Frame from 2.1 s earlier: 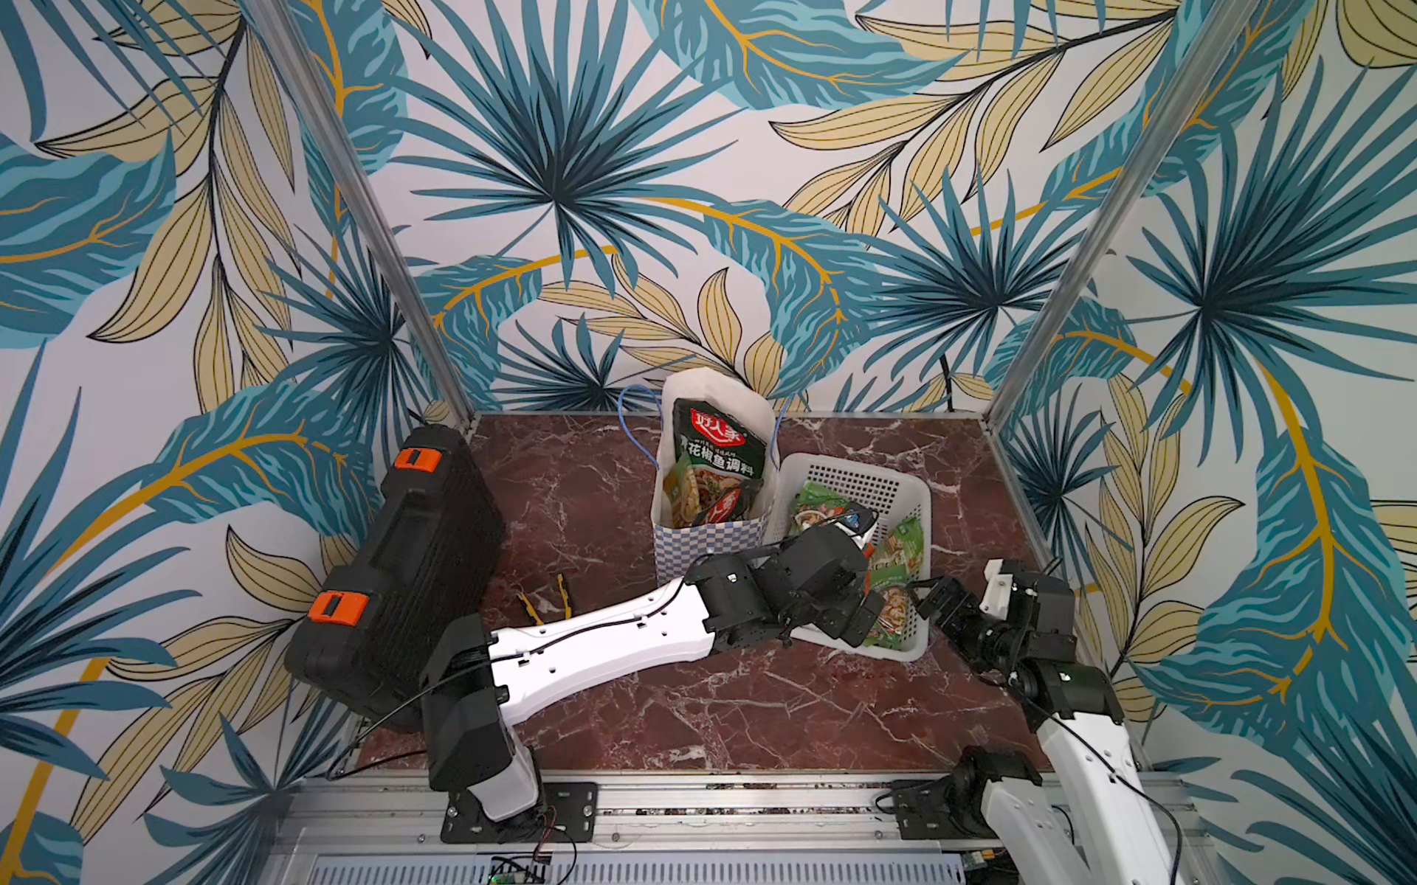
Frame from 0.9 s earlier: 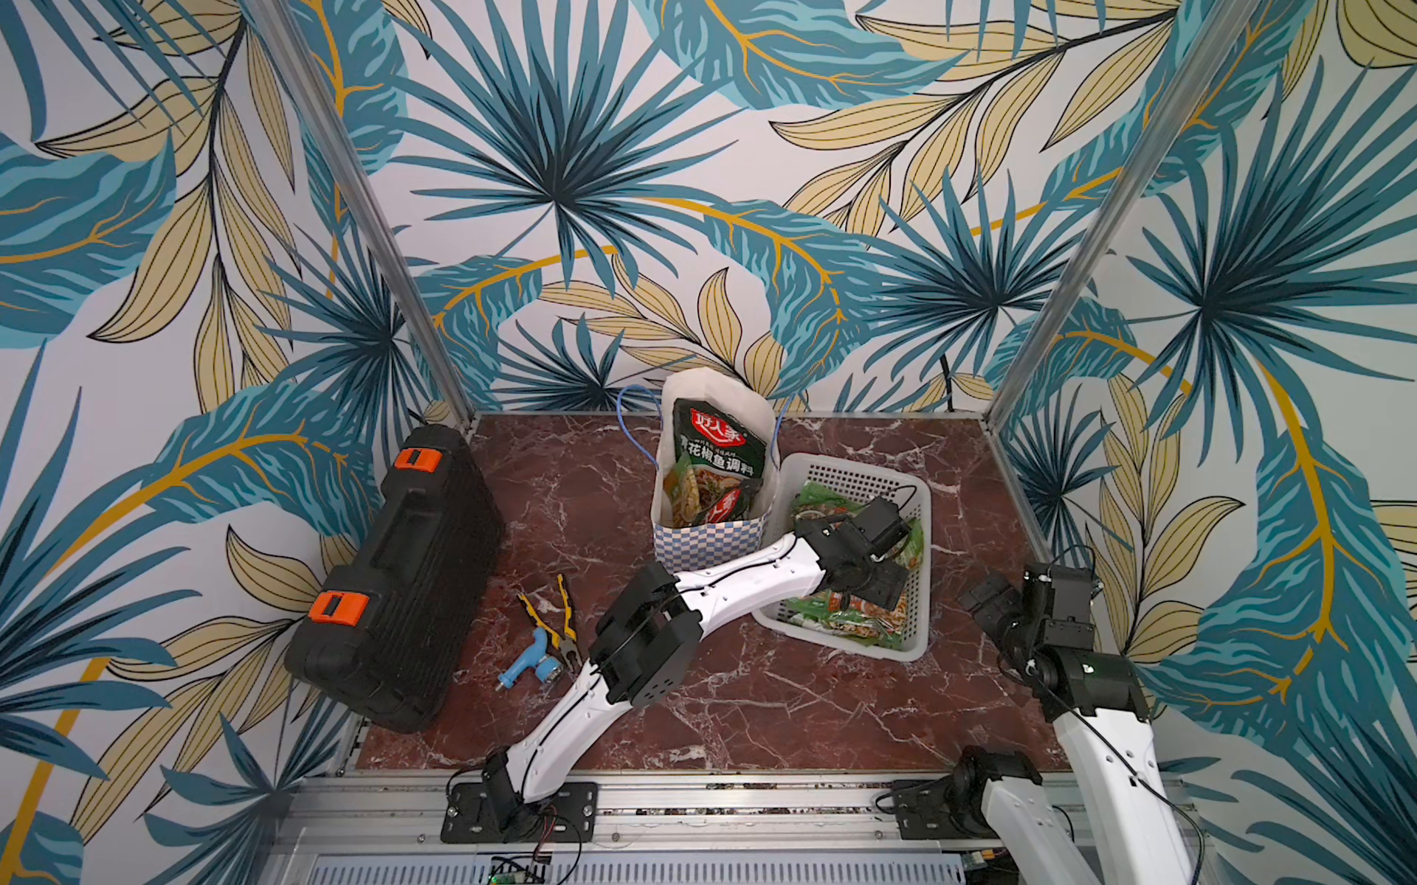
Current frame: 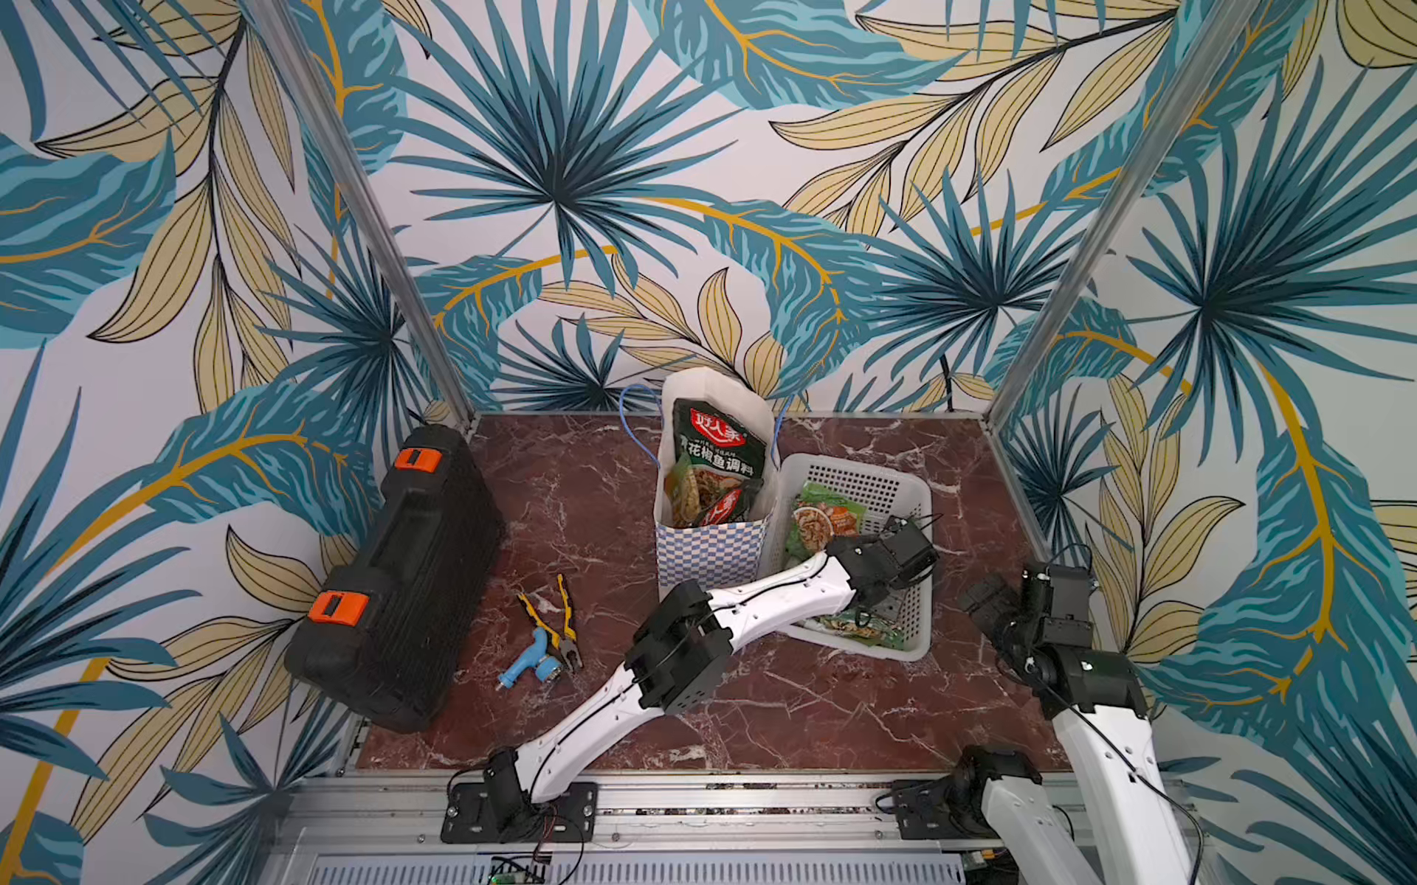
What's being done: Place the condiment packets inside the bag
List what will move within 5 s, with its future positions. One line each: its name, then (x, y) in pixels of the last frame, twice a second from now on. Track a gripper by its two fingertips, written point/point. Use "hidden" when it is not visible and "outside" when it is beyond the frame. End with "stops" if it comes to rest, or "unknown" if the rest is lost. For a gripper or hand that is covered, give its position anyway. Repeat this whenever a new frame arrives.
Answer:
green and orange condiment packet: (826, 524) (826, 524) (826, 524) (826, 524) hidden hidden (864, 476) (735, 420) (744, 413) (723, 400) (709, 425)
left gripper: (914, 580)/(886, 597) (908, 561)/(869, 595) (910, 604)/(886, 628) (887, 605)/(863, 629) (879, 584)/(858, 608) (883, 558)/(864, 584) (844, 513)/(835, 522) (728, 460)/(722, 469) (734, 450)/(728, 459) (719, 441)/(715, 450) (708, 449)/(704, 465)
right gripper: (968, 591)/(981, 619) (963, 591)/(979, 619) (963, 589)/(979, 617) (960, 589)/(976, 617) (955, 588)/(971, 616) (950, 586)/(965, 615) (928, 571)/(941, 597) (910, 555)/(921, 582) (901, 550)/(912, 576) (892, 546)/(902, 572) (889, 545)/(896, 570)

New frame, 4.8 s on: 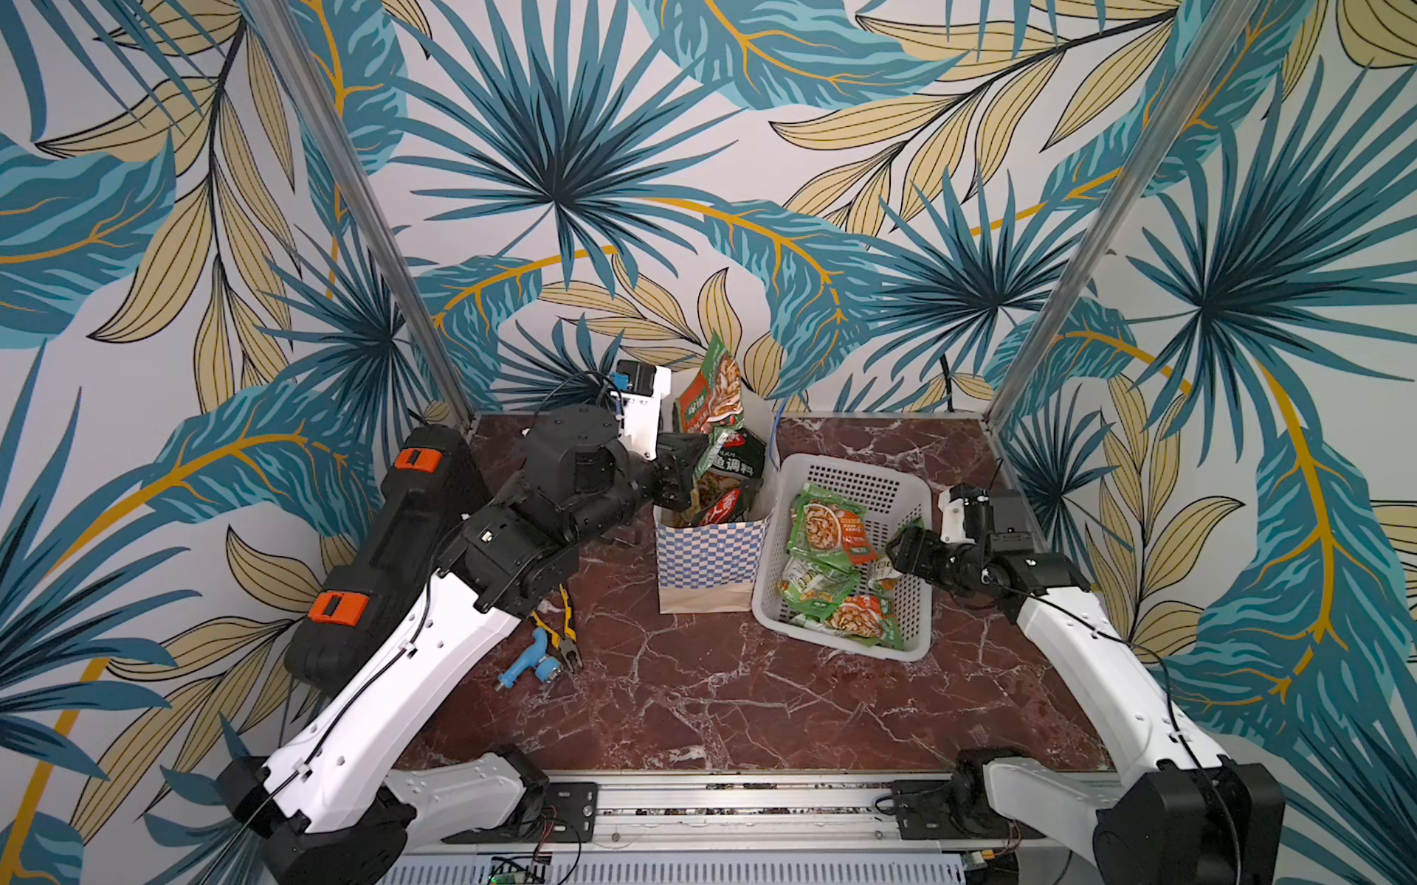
green and orange condiment packet: (708, 398) (711, 465) (709, 486) (708, 494) (706, 495) (706, 496) (706, 500) hidden hidden hidden hidden
green condiment packet: (892, 553) (892, 555) (899, 537) (887, 497) (866, 445) (758, 442) (706, 476) (706, 496) stops
left gripper: (708, 438)/(704, 447) (708, 465)/(704, 491) (715, 480)/(711, 509) (712, 490)/(706, 522) (703, 499)/(696, 532) (697, 502)/(690, 538) (686, 504)/(680, 544) (736, 539)/(717, 588) (811, 567)/(787, 618) (864, 593)/(841, 631) (857, 571)/(830, 603)
right gripper: (888, 544)/(897, 571) (890, 546)/(894, 569) (900, 545)/(903, 559) (894, 512)/(897, 523) (879, 464)/(883, 473) (774, 452)/(777, 462) (686, 434)/(702, 458) (758, 473)/(779, 509) (868, 552)/(873, 593) (935, 594)/(932, 618) (949, 597)/(944, 624)

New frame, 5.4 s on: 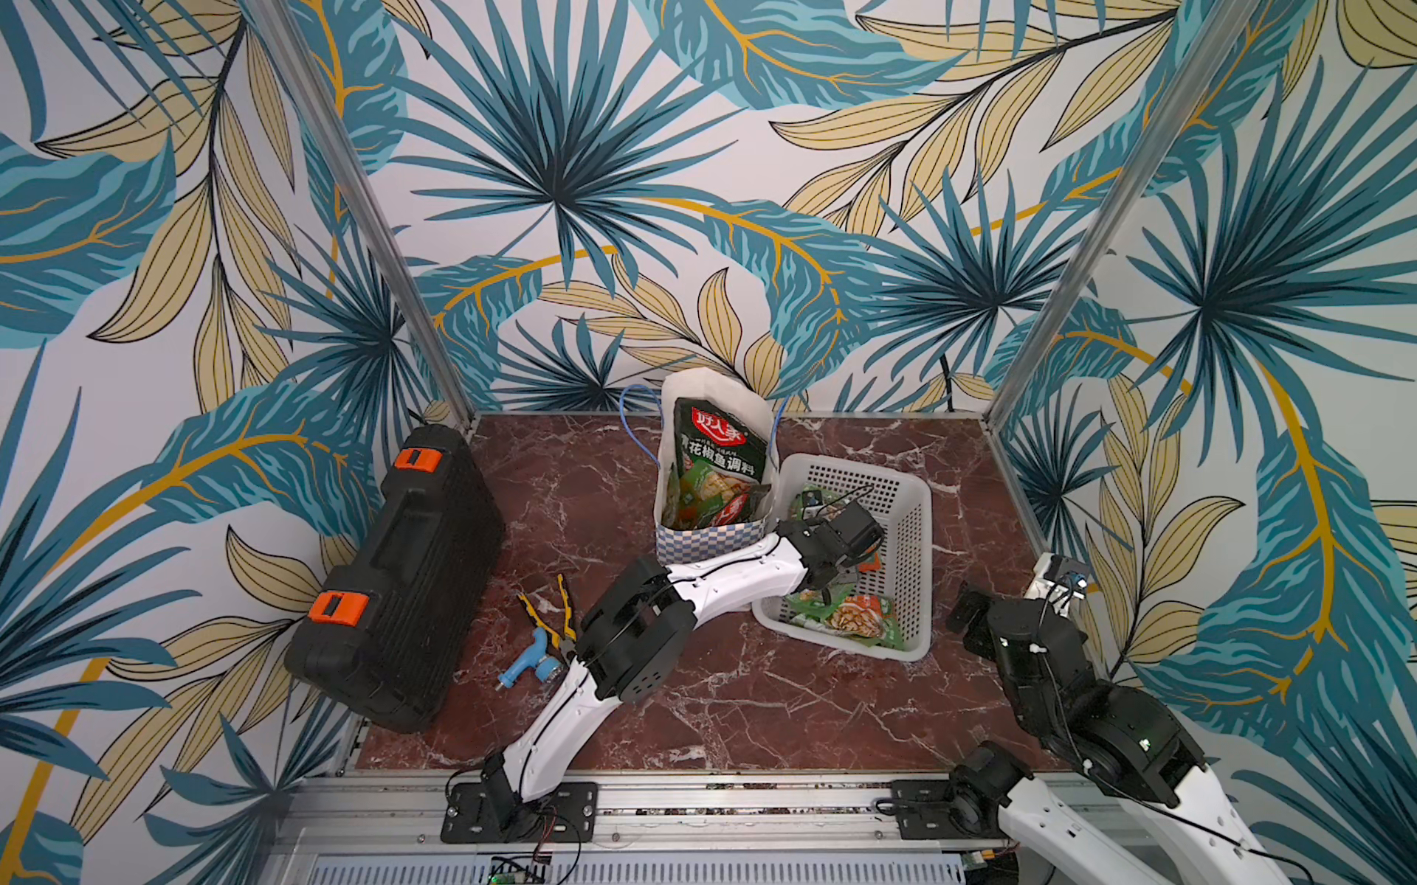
green and orange condiment packet: (839, 535) (845, 538) (849, 540) hidden hidden hidden (713, 471) (705, 483) stops
left gripper: (852, 555)/(821, 582) (850, 553)/(819, 574) (854, 552)/(835, 564) (882, 532)/(870, 553) (875, 511)/(863, 546) (797, 506)/(782, 547) (743, 474)/(726, 515) (726, 451)/(705, 486) (697, 460)/(683, 506) (647, 482)/(640, 540) (629, 491)/(624, 545)
right gripper: (959, 600)/(952, 628) (959, 601)/(952, 630) (959, 603)/(952, 632) (956, 607)/(949, 635) (946, 604)/(939, 635) (913, 588)/(904, 624) (875, 572)/(869, 611) (854, 564)/(850, 605) (839, 555)/(836, 595) (827, 539)/(825, 577) (801, 521)/(800, 556)

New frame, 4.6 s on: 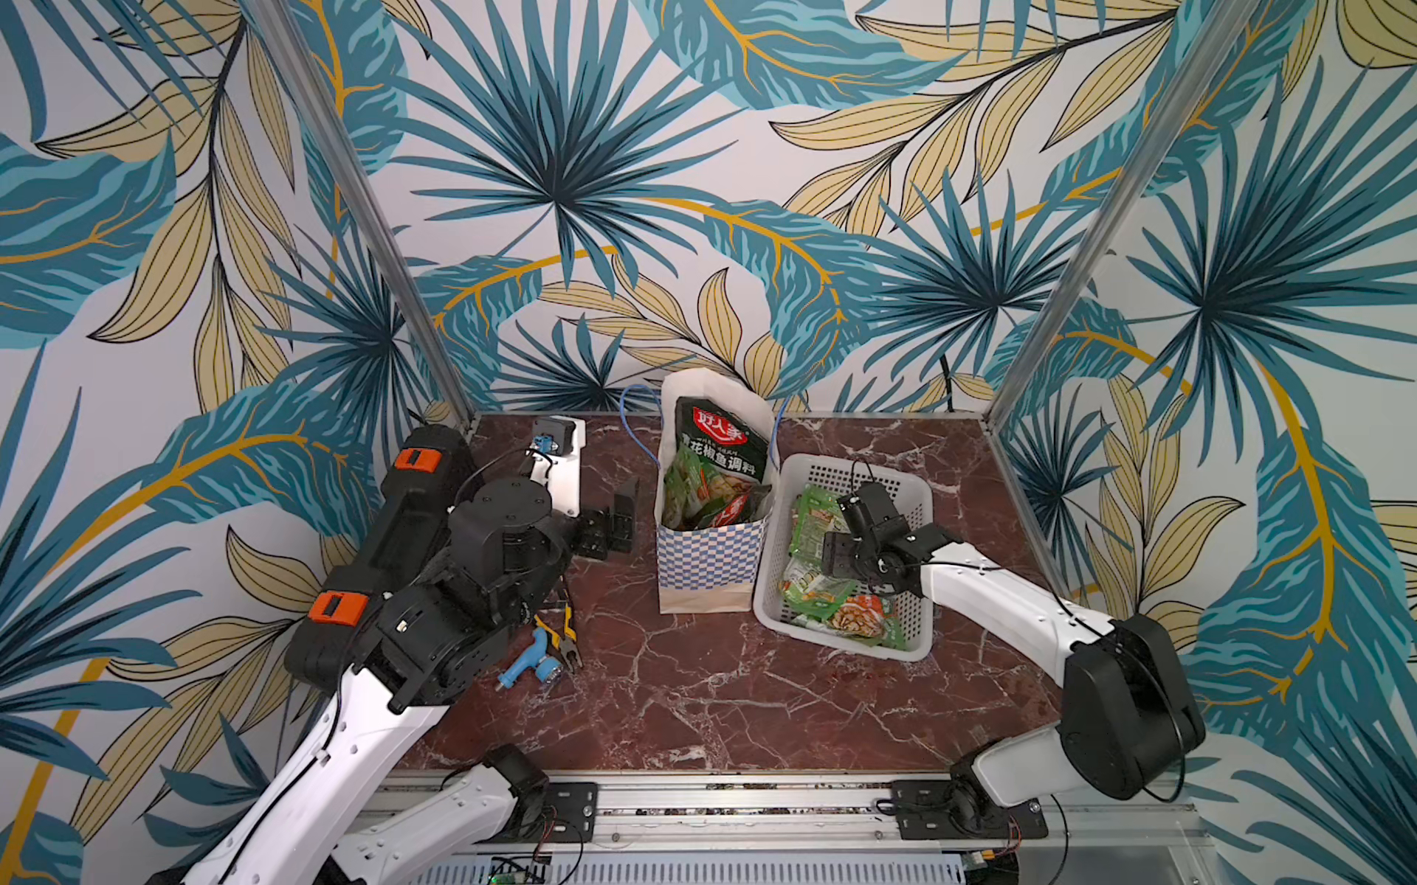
green and yellow condiment packet: (826, 529) (824, 529) (822, 531) (830, 527) (850, 495) (837, 446) (780, 455) (715, 479) (688, 490) stops
left gripper: (635, 487)/(629, 546) (628, 493)/(623, 545) (636, 493)/(632, 542) (639, 493)/(633, 542) (642, 493)/(633, 544) (637, 493)/(630, 544) (635, 493)/(628, 544) (634, 492)/(627, 544) (621, 513)/(618, 566) (602, 548)/(605, 603) (607, 593)/(613, 643)
right gripper: (826, 535)/(824, 573) (795, 518)/(794, 552) (794, 521)/(796, 545) (813, 520)/(815, 539) (842, 516)/(842, 531) (837, 475)/(841, 486) (790, 457)/(796, 471) (735, 447)/(743, 465) (745, 487)/(758, 513) (800, 560)/(818, 598) (840, 616)/(853, 650)

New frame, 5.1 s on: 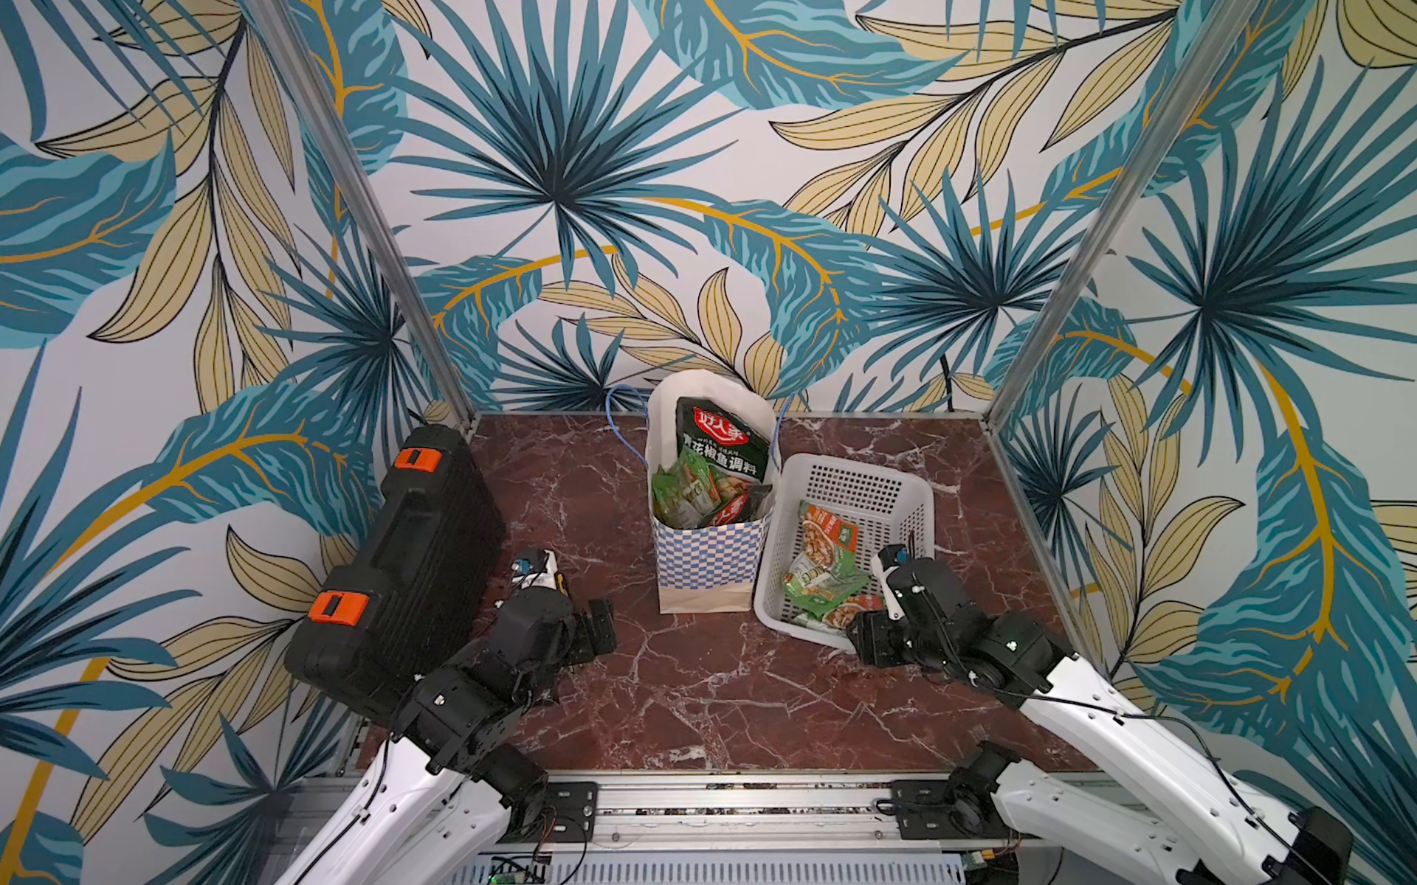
yellow-orange condiment packet: (821, 584) (821, 584) (820, 584) (823, 581) (824, 577) (824, 577) (821, 580) (833, 561) (832, 535) (786, 480) (750, 487)
left gripper: (609, 602)/(616, 650) (620, 600)/(622, 650) (627, 603)/(626, 654) (647, 613)/(639, 662) (655, 608)/(646, 659) (662, 611)/(653, 662) (684, 619)/(669, 664) (685, 619)/(665, 666) stops
right gripper: (848, 626)/(859, 659) (841, 628)/(852, 662) (838, 610)/(843, 645) (844, 574)/(847, 613) (861, 540)/(861, 584) (813, 602)/(835, 635) (797, 617)/(817, 650) (834, 577)/(847, 603) (855, 532)/(862, 551) (813, 473)/(819, 485) (751, 446)/(761, 470)

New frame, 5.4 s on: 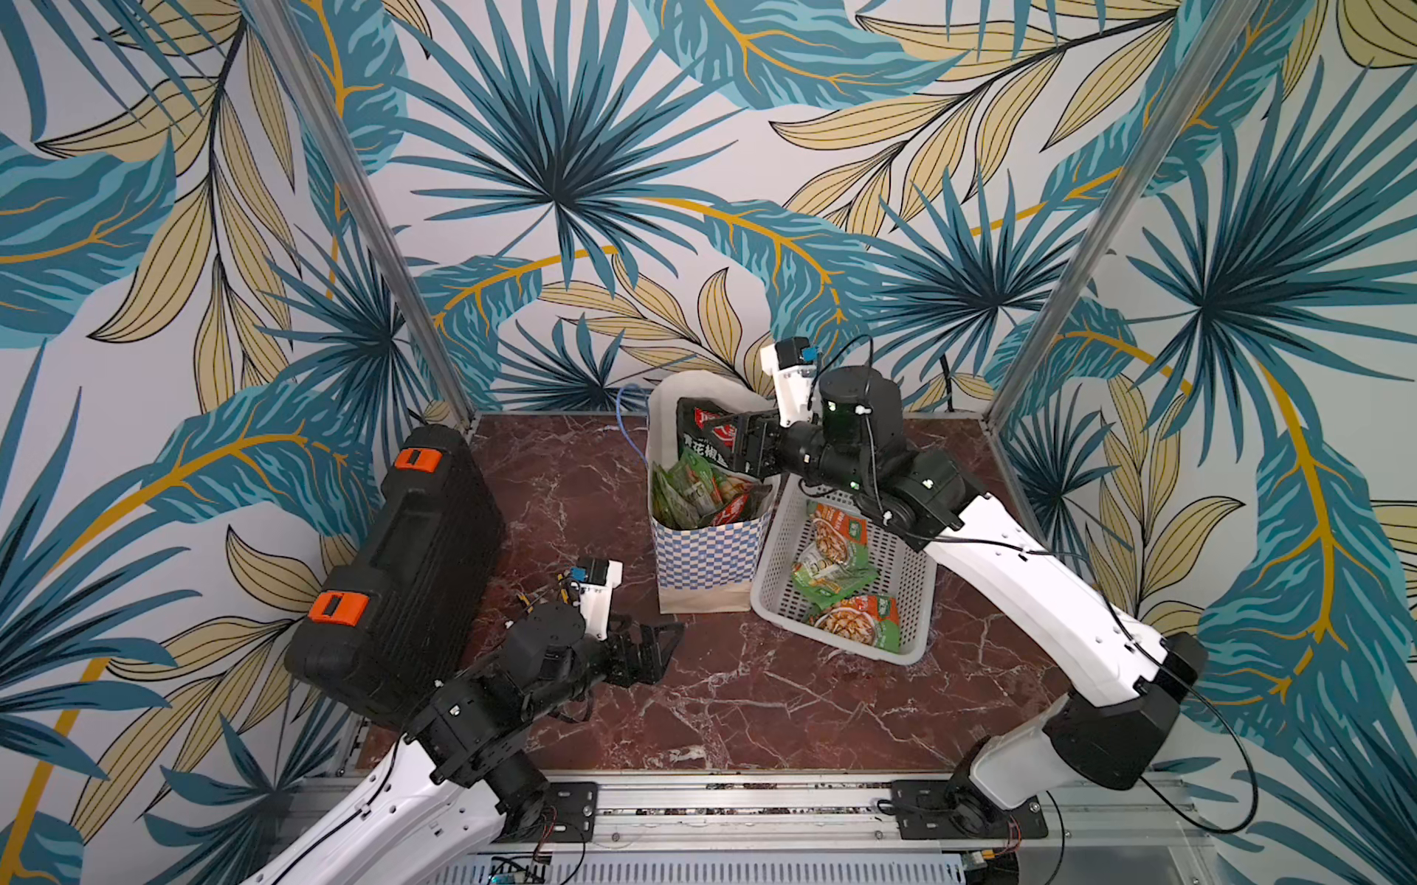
orange condiment packet: (835, 538) (835, 538) (835, 538) (835, 538) (835, 538) (836, 539) (837, 540) (878, 513) (893, 512) (844, 503) (793, 493)
left gripper: (684, 628)/(660, 679) (711, 635)/(684, 690) (813, 642)/(793, 690) (870, 609)/(842, 649) (857, 566)/(823, 597) (851, 550)/(822, 573) (847, 542)/(825, 556) (874, 517)/(861, 528) (883, 518)/(874, 533) (825, 512)/(815, 538) (766, 504)/(755, 540)
right gripper: (702, 425)/(715, 458) (806, 513)/(826, 560) (903, 551)/(899, 589) (938, 571)/(928, 605) (959, 589)/(950, 619) (961, 596)/(952, 624) (959, 599)/(950, 628) (957, 600)/(948, 628) (949, 605)/(939, 635) (940, 605)/(930, 638) (932, 604)/(923, 639)

